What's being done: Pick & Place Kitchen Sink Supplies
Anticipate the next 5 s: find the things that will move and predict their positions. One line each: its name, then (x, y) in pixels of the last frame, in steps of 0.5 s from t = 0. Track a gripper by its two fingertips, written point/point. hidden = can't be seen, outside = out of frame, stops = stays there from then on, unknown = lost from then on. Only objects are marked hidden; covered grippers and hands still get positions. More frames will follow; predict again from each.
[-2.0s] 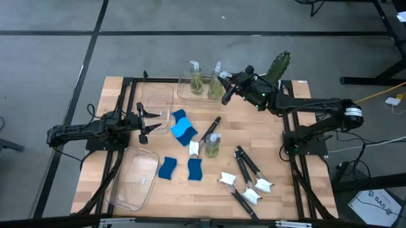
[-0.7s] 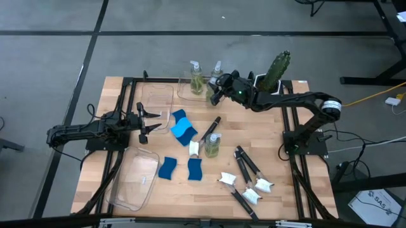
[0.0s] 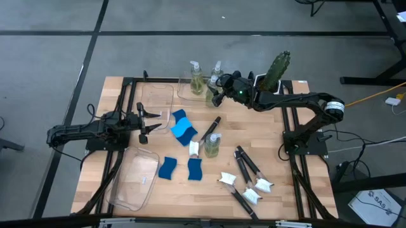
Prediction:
clear soap pump bottle: (212, 146) (212, 146) (212, 146) (212, 146) (211, 146) (210, 143) (207, 134) (200, 115) (195, 99) (195, 88) (195, 89)
robot's right gripper: (209, 86)/(217, 77) (218, 99)/(224, 90) (226, 125)/(227, 114) (221, 139)/(219, 126) (208, 141)/(206, 128) (208, 137)/(207, 132) (204, 128)/(204, 122) (201, 109)/(201, 104) (194, 91)/(195, 85) (192, 79)/(193, 74) (191, 80)/(193, 75)

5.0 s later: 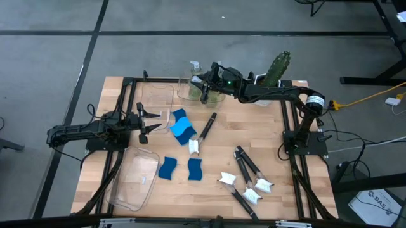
robot's right gripper: (191, 80)/(193, 75) (192, 79)/(196, 71) (191, 81)/(195, 73) (190, 83)/(194, 74) (190, 81)/(194, 73) (191, 79)/(195, 71) (192, 124)/(190, 114) (204, 135)/(200, 126) (203, 134)/(199, 126) (203, 135)/(199, 127) (207, 138)/(202, 131)

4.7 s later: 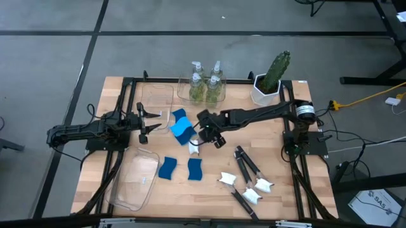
black-handled white dish brush: (202, 135) (202, 134) (201, 134) (201, 134) (202, 134) (204, 136) (201, 135) (185, 128) (171, 133) (166, 156) (164, 151)
robot's right gripper: (205, 136)/(201, 129) (206, 136)/(202, 129) (205, 136)/(201, 129) (202, 138)/(200, 130) (204, 137)/(201, 129) (202, 140)/(199, 133) (205, 142)/(204, 139) (182, 128)/(181, 124) (166, 138)/(164, 133) (161, 160)/(160, 154) (162, 161)/(160, 156)

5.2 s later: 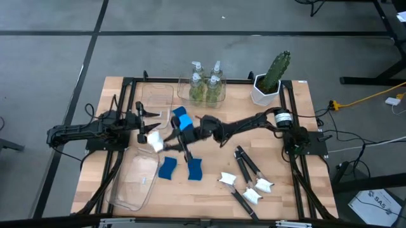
black-handled white dish brush: (162, 144) (160, 126) (158, 124) (156, 122) (156, 116) (156, 112) (159, 97) (158, 119) (150, 152) (147, 165) (148, 167)
robot's left gripper: (160, 115)/(161, 123) (160, 120)/(159, 127) (162, 126)/(160, 137) (164, 124)/(162, 136) (165, 116)/(165, 128) (168, 113)/(168, 118) (164, 100)/(166, 104) (157, 128)/(157, 132) (146, 157)/(144, 161) (146, 165)/(144, 170) (145, 171)/(144, 175)
robot's right gripper: (161, 148)/(160, 143) (160, 129)/(159, 125) (158, 127)/(157, 123) (157, 124)/(157, 119) (157, 119)/(157, 114) (158, 116)/(158, 111) (161, 111)/(161, 98) (175, 142)/(173, 129) (194, 159)/(193, 143) (212, 157)/(217, 140) (215, 159)/(220, 143)

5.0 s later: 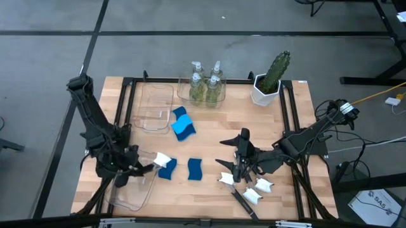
robot's left gripper: (145, 171)/(144, 175) (147, 164)/(147, 169) (147, 165)/(147, 171) (143, 167)/(144, 172) (142, 164)/(143, 172) (141, 165)/(140, 174) (140, 179)/(139, 182) (149, 188)/(149, 188) (157, 184)/(157, 184) (165, 168)/(165, 169) (166, 142)/(166, 144)
robot's right gripper: (215, 159)/(220, 143) (216, 159)/(220, 142) (216, 158)/(221, 141) (216, 158)/(221, 141) (216, 158)/(221, 141) (216, 157)/(221, 140) (216, 156)/(221, 140) (217, 155)/(222, 139) (223, 158)/(227, 142) (239, 154)/(248, 143) (250, 163)/(259, 153)

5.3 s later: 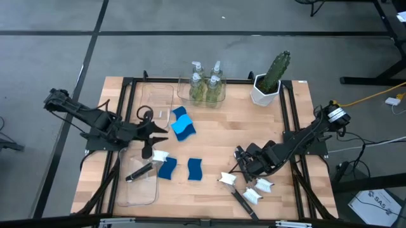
black-handled white dish brush: (254, 170) (253, 170) (242, 161) (228, 150) (214, 138) (206, 140) (200, 146) (196, 149) (187, 149) (166, 151) (149, 151)
robot's left gripper: (168, 132)/(168, 138) (171, 124)/(173, 132) (172, 124)/(174, 132) (172, 120)/(174, 129) (179, 122)/(180, 131) (197, 135)/(196, 145) (205, 144)/(203, 154) (205, 146)/(204, 152) (196, 146)/(195, 152) (167, 156)/(166, 162) (149, 155)/(149, 159)
robot's right gripper: (253, 165)/(262, 155) (250, 168)/(257, 160) (252, 167)/(256, 163) (245, 157)/(248, 154) (212, 137)/(214, 134) (202, 142)/(203, 137) (197, 148)/(197, 143) (195, 149)/(195, 143) (195, 155)/(194, 147) (199, 170)/(195, 158) (199, 170)/(195, 158)

